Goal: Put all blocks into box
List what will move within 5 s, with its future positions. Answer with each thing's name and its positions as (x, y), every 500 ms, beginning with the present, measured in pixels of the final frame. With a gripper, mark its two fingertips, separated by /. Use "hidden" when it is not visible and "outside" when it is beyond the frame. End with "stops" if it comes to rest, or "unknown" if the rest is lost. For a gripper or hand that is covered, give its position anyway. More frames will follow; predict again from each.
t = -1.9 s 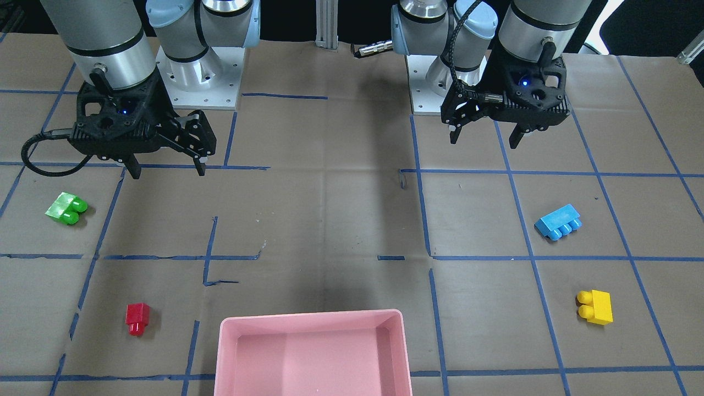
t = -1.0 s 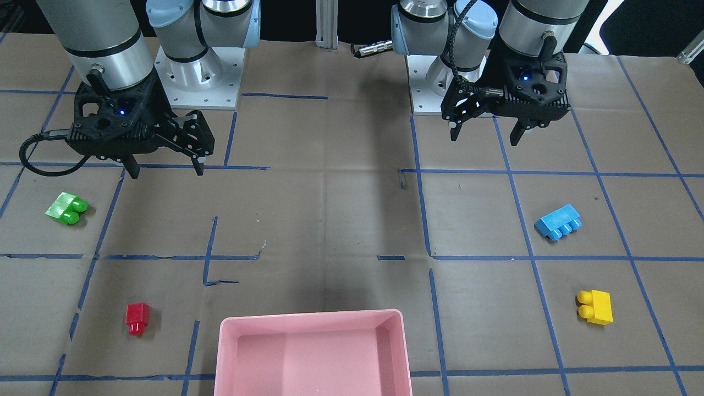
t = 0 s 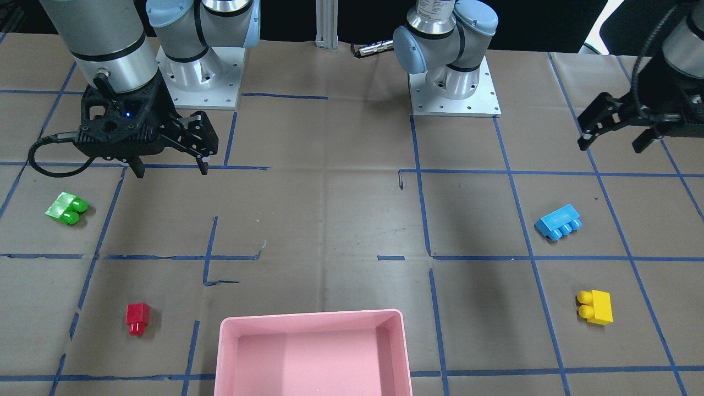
robot's left gripper: (632, 151)/(582, 148) (655, 155)/(608, 130) (624, 169)/(596, 132) (600, 202)/(574, 169) (582, 220)/(557, 189) (575, 232)/(551, 202) (568, 239)/(546, 208) stops
robot's right gripper: (206, 174)/(148, 177) (199, 176)/(143, 179) (99, 167)/(35, 171) (41, 167)/outside (55, 189)/(11, 183) (75, 198)/(36, 189) (81, 208)/(44, 200) (83, 211)/(47, 203) (83, 214)/(48, 206) stops

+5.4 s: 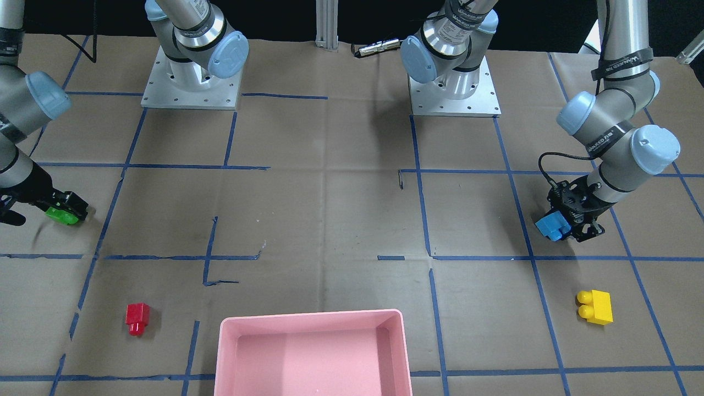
green block: (66, 210) (60, 208) (55, 205) (42, 207) (13, 218) (24, 244) (66, 278) (115, 304) (165, 329) (215, 355) (267, 379)
blue block: (559, 222) (562, 221) (564, 220) (575, 221) (605, 230) (597, 265) (554, 313) (489, 338) (424, 364) (370, 385) (379, 380)
robot's left gripper: (563, 237)/(548, 215) (562, 234)/(551, 219) (562, 229)/(558, 223) (576, 230)/(572, 226) (608, 238)/(603, 233) (611, 274)/(603, 269) (561, 317)/(553, 312) (476, 342)/(467, 340) (391, 365)/(383, 364) (391, 370)/(361, 370) (430, 364)/(376, 365)
robot's right gripper: (84, 217)/(51, 209) (82, 216)/(54, 209) (78, 213)/(54, 208) (55, 208)/(30, 202) (10, 222)/outside (28, 250)/outside (96, 277)/(56, 285) (145, 309)/(107, 322) (192, 328)/(159, 342) (237, 340)/(205, 354) (288, 367)/(257, 379)

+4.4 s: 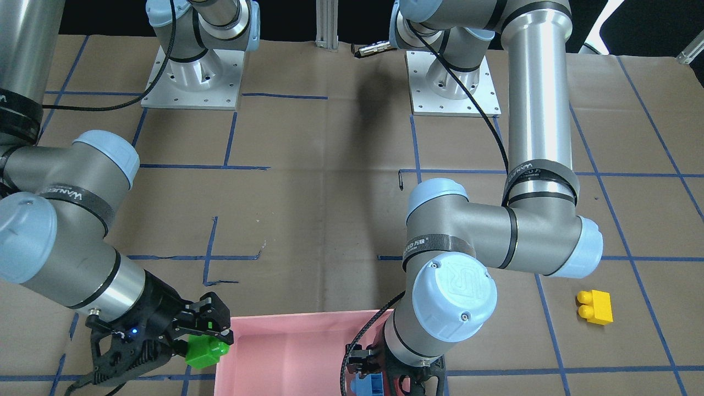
green block: (207, 351) (259, 375) (291, 386) (312, 388) stops
robot's left gripper: (388, 370)/(363, 370) (420, 366)/(367, 366) (524, 340)/(470, 344) (644, 306)/(590, 305) (686, 271)/(635, 261) (680, 277)/(632, 265) (652, 289)/(609, 282) (624, 300)/(586, 295) (611, 300)/(574, 295) stops
robot's right gripper: (228, 339)/(197, 353) (280, 363)/(249, 376) (316, 374)/(276, 390) (302, 367)/(253, 384) (181, 348)/(124, 357) (154, 328)/(102, 332) (160, 321)/(114, 325) (168, 306)/(125, 310) (159, 309)/(119, 311) (156, 309)/(129, 310) (144, 313)/(127, 314)

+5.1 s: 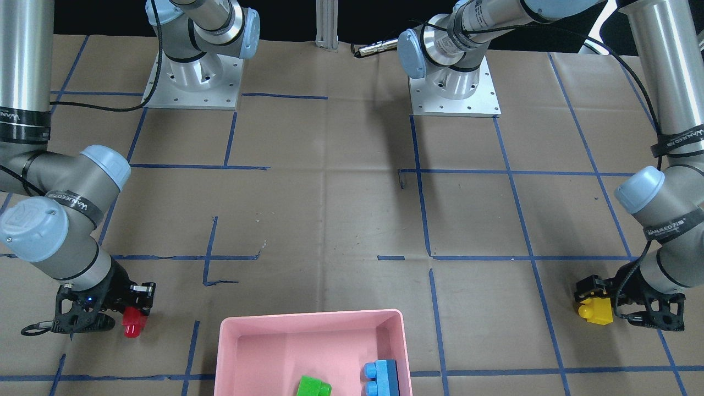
red block: (134, 320) (108, 319) (152, 335) (234, 361) (303, 377) (337, 369) (345, 365) (350, 361) stops
yellow block: (595, 307) (597, 309) (614, 311) (641, 314) (663, 315) (669, 309) (569, 333) (456, 360) (402, 375) (357, 387) hidden
robot's left gripper: (609, 303)/(578, 298) (607, 305)/(580, 301) (606, 306)/(581, 302) (631, 314)/(602, 309) (675, 310)/(643, 304) (672, 302)/(639, 298) (596, 312)/(567, 317) (479, 337)/(447, 347) (377, 354)/(346, 364) (373, 355)/(331, 366) (396, 351)/(344, 365)
robot's right gripper: (138, 314)/(121, 316) (118, 311)/(99, 312) (168, 322)/(149, 324) (269, 350)/(250, 351) (314, 370)/(293, 371) (328, 371)/(278, 375) (290, 372)/(237, 379) (203, 327)/(146, 342) (183, 233)/(125, 246) (209, 169)/(154, 176) (217, 156)/(164, 161)

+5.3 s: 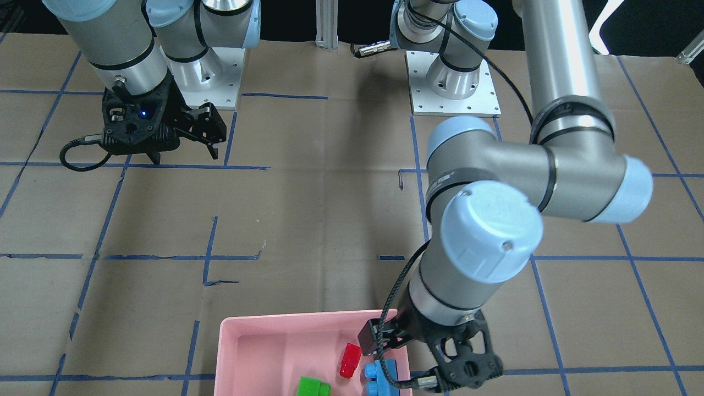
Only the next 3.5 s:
robot's left gripper: (434, 334)/(381, 346) (501, 254)/(446, 257) (516, 179)/(463, 177) (507, 157)/(455, 155) (501, 155)/(447, 153) (499, 154)/(445, 150) (500, 153)/(447, 150) (507, 153)/(453, 150)
robot's right gripper: (216, 158)/(163, 163) (207, 158)/(153, 160) (200, 160)/(145, 160) stops

